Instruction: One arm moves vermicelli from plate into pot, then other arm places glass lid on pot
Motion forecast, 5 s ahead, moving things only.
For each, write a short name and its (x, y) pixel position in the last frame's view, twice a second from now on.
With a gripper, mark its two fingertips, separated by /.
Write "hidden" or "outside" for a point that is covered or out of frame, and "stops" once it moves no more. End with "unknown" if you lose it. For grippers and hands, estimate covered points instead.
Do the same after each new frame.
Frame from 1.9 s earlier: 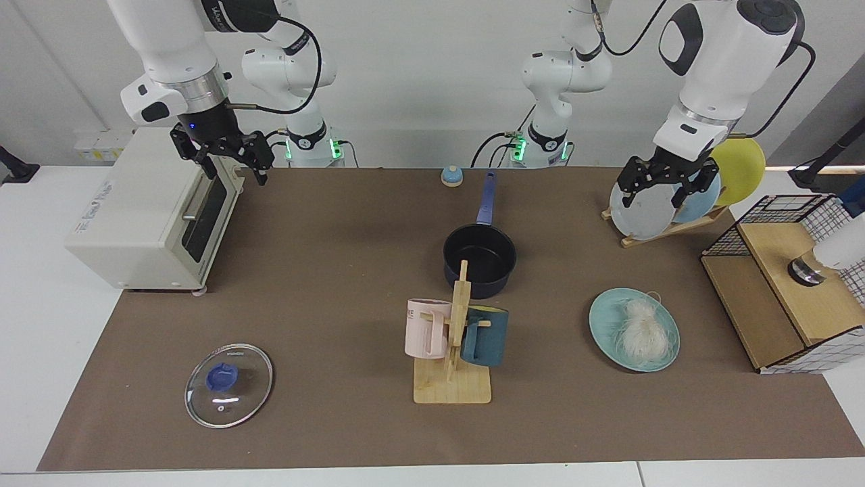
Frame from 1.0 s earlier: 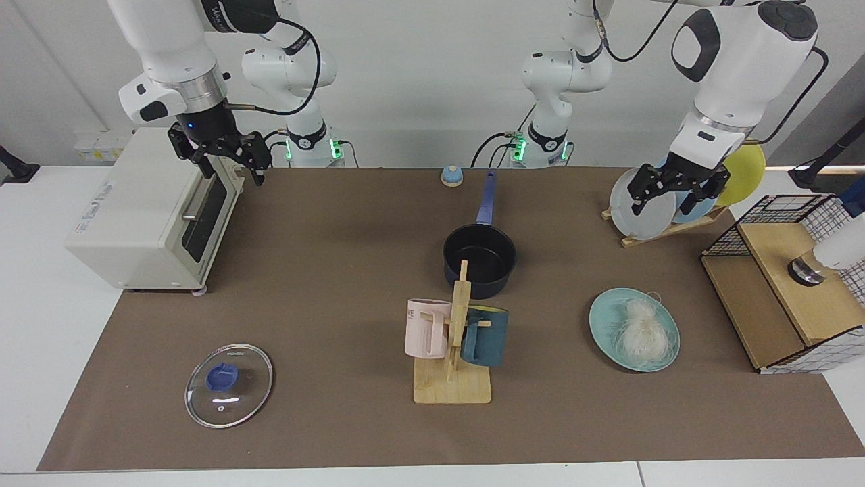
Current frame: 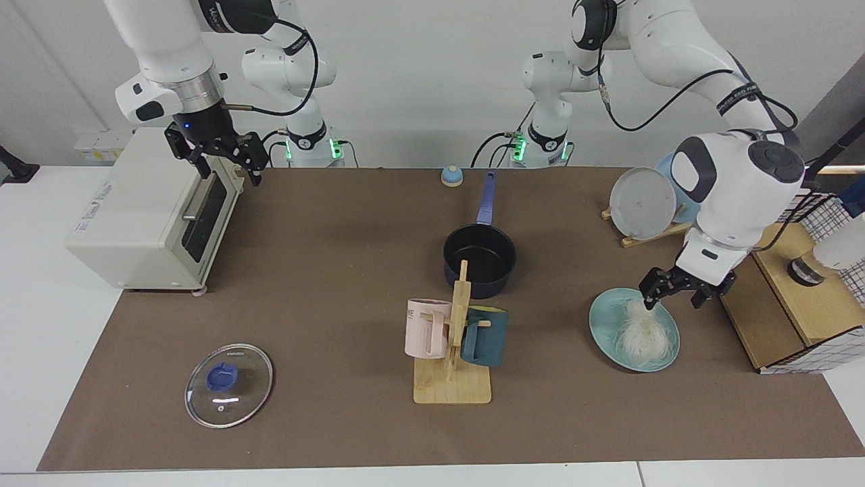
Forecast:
white vermicelli bundle: (643, 331) (643, 331) (645, 336) (647, 339) (651, 342) (653, 262) (527, 244) (502, 252) (487, 265) stops
glass lid with blue knob: (228, 386) (228, 386) (228, 386) (228, 386) (228, 386) (228, 386) (228, 386) (228, 386) (228, 386) (228, 386) (261, 338)
robot's left gripper: (650, 306)/(693, 304) (631, 334)/(671, 332) (620, 337)/(654, 336) (635, 337)/(648, 336) (645, 289)/(658, 289) (598, 250)/(610, 250) (509, 240)/(521, 239) (482, 255)/(493, 254) (474, 264)/(485, 263) (477, 258)/(512, 254) (576, 264)/(616, 263)
robot's right gripper: (210, 177)/(257, 184) (207, 178)/(254, 185) (200, 186)/(248, 193) (185, 269)/(234, 276) (175, 351)/(224, 354) (196, 388)/(241, 390) (202, 387)/(246, 389) (200, 386)/(244, 388) (202, 382)/(245, 384) (209, 382)/(240, 383) (229, 340)/(263, 341)

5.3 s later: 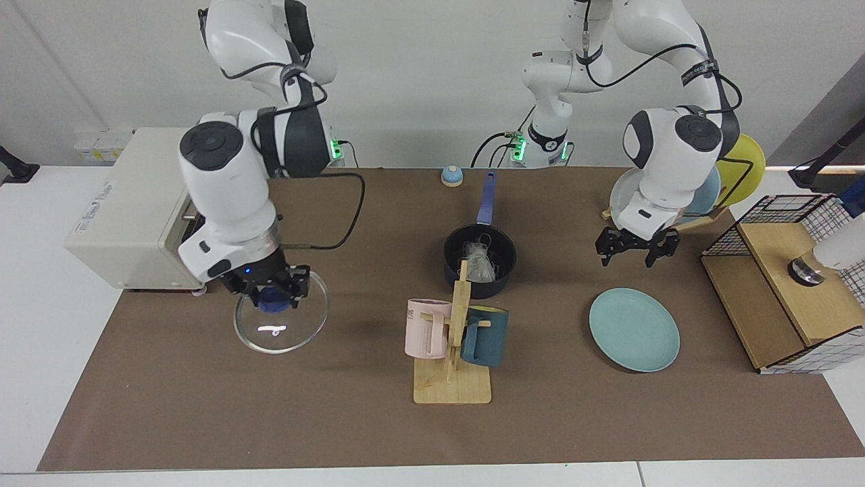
glass lid with blue knob: (280, 311) (414, 229) (469, 246) (476, 251) stops
robot's left gripper: (617, 263)/(658, 264) (646, 220)/(692, 221) (653, 184)/(700, 184) (651, 191)/(697, 190) (649, 195)/(695, 194) stops
robot's right gripper: (282, 284)/(315, 286) (405, 217)/(434, 221) (462, 241)/(488, 245) (472, 246)/(498, 248) (471, 246)/(497, 249) (468, 244)/(494, 248) (462, 244)/(499, 249) (430, 245)/(473, 253) (300, 199)/(350, 208) (224, 183)/(275, 192) (195, 186)/(246, 195)

